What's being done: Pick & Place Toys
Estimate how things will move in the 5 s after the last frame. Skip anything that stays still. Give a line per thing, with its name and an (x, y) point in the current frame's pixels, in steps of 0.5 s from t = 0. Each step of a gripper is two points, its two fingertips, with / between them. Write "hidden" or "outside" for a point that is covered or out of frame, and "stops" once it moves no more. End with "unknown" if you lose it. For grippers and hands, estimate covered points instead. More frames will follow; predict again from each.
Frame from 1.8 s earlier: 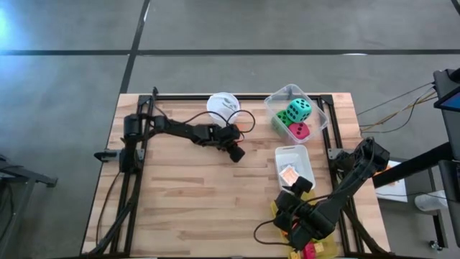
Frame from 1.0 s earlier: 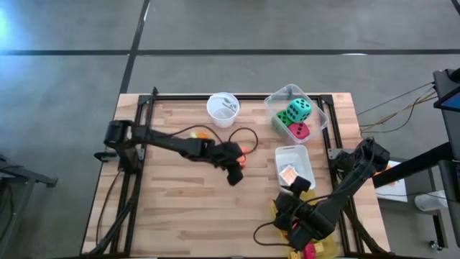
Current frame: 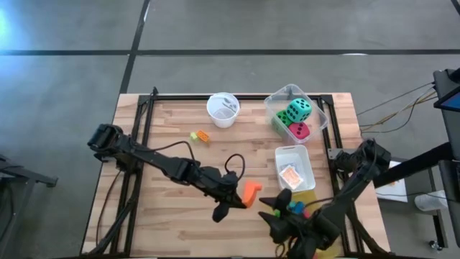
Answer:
large orange toy block: (250, 193) (249, 201) (249, 209) (249, 211) (260, 220) (286, 231) (291, 229) stops
robot's left gripper: (245, 208)/(245, 208) (243, 217)/(243, 217) (242, 223)/(242, 223) (241, 223)/(240, 226) (237, 211)/(234, 224) (215, 176)/(219, 189) (204, 168)/(210, 179) (203, 159)/(210, 170) (203, 157)/(210, 168) (200, 159)/(207, 169) (199, 154)/(206, 163)
robot's right gripper: (259, 212)/(260, 199) (250, 211)/(249, 198) (247, 210)/(245, 202) (247, 211)/(246, 205) (259, 221)/(257, 214) (292, 236)/(291, 229) (300, 251)/(299, 244) (305, 242)/(305, 236) (305, 242)/(306, 235) (306, 248)/(307, 231) (306, 251)/(308, 231)

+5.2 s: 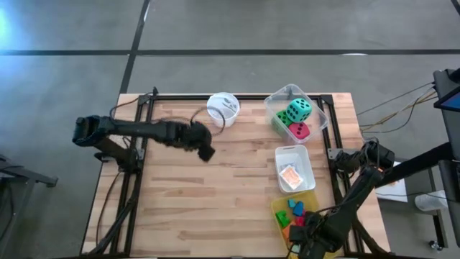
small light green cube: hidden hidden hidden hidden hidden hidden hidden (220, 173) (228, 197) (233, 213) (234, 216)
robot's left gripper: (197, 141)/(206, 148) (194, 130)/(200, 137) (191, 133)/(196, 141) (190, 133)/(196, 141) (192, 135)/(196, 143) (196, 139)/(199, 144) (200, 150)/(203, 154) (217, 164)/(218, 169) (231, 199)/(229, 205) (237, 214)/(234, 220) (236, 217)/(233, 224)
robot's right gripper: (304, 255)/(306, 235) (292, 253)/(293, 231) (282, 247)/(283, 226) (281, 249)/(282, 226) (281, 249)/(281, 227) (280, 249)/(281, 227) (278, 247)/(279, 225) (262, 239)/(263, 217) (244, 228)/(250, 210) (230, 217)/(238, 204) (230, 218)/(238, 204)

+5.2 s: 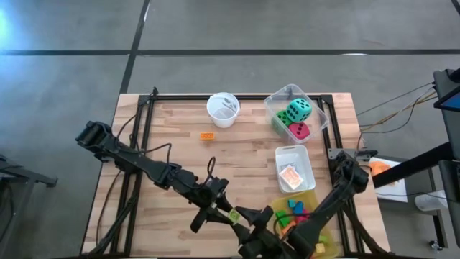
small light green cube: (234, 216) (233, 217) (232, 221) (239, 241) (256, 257) hidden hidden hidden hidden hidden hidden
robot's left gripper: (236, 217)/(233, 224) (236, 217)/(233, 224) (238, 214)/(231, 227) (233, 208)/(225, 227) (225, 196)/(223, 214) (224, 195)/(222, 214) (223, 192)/(221, 210) (224, 189)/(223, 207) stops
robot's right gripper: (229, 219)/(235, 206) (228, 213)/(231, 209) (228, 214)/(230, 210) (230, 237)/(231, 232) outside (309, 243)/(309, 238) (315, 247)/(316, 242) (304, 243)/(305, 239) (294, 235)/(294, 231) stops

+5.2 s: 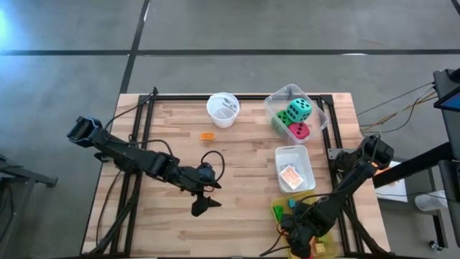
yellow-orange toy brick: (208, 136) (208, 136) (208, 136) (208, 136) (208, 136) hidden hidden hidden (226, 191) (231, 204) (239, 215)
robot's left gripper: (221, 188)/(221, 206) (221, 188)/(221, 205) (205, 147)/(214, 159) (204, 127)/(210, 141) (204, 133)/(208, 147) (204, 133)/(208, 147) (206, 138)/(208, 145) (207, 148)/(209, 151) (218, 174)/(218, 177) (234, 210)/(233, 214) (238, 216)/(237, 220)
robot's right gripper: (295, 240)/(296, 230) (295, 244)/(297, 227) (292, 243)/(297, 227) (282, 253)/(281, 233) (283, 254)/(281, 233) (283, 254)/(281, 233) (283, 254)/(281, 233) (281, 252)/(280, 232) (266, 239)/(265, 219) (243, 234)/(244, 213) (241, 227)/(245, 207)

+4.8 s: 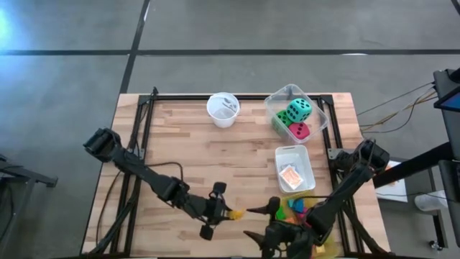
yellow-orange toy brick: (236, 214) (241, 219) (245, 223) (245, 224) (249, 226) (255, 226) hidden hidden hidden hidden hidden
robot's left gripper: (236, 214)/(235, 218) (241, 219)/(240, 223) (246, 224)/(245, 228) (247, 221)/(243, 231) (246, 214)/(241, 236) (225, 203)/(225, 223) (217, 198)/(220, 216) (217, 196)/(220, 215) stops
robot's right gripper: (242, 228)/(245, 208) (240, 228)/(243, 207) (239, 225)/(242, 211) (240, 226)/(240, 221) (242, 232)/(242, 227) (260, 227)/(261, 222) (294, 228)/(296, 224) (294, 227)/(296, 223) (292, 222)/(294, 218) (292, 222)/(294, 219) (288, 233)/(296, 215)

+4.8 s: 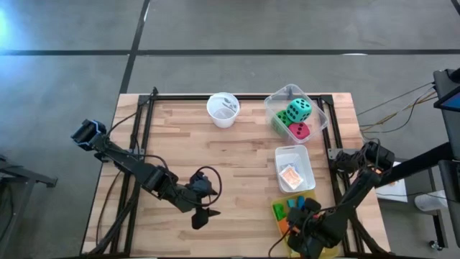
robot's left gripper: (217, 194)/(220, 213) (219, 193)/(218, 213) (210, 179)/(207, 200) (196, 165)/(191, 183) (189, 158)/(185, 175) (190, 162)/(185, 178) (190, 163)/(186, 179) (188, 167)/(185, 182) stops
robot's right gripper: (290, 227)/(296, 215) (286, 240)/(291, 219) (278, 232)/(279, 205) (269, 217)/(257, 193) (283, 179)/(276, 157) (286, 179)/(280, 158) (288, 180)/(283, 160) (293, 179)/(288, 159) stops

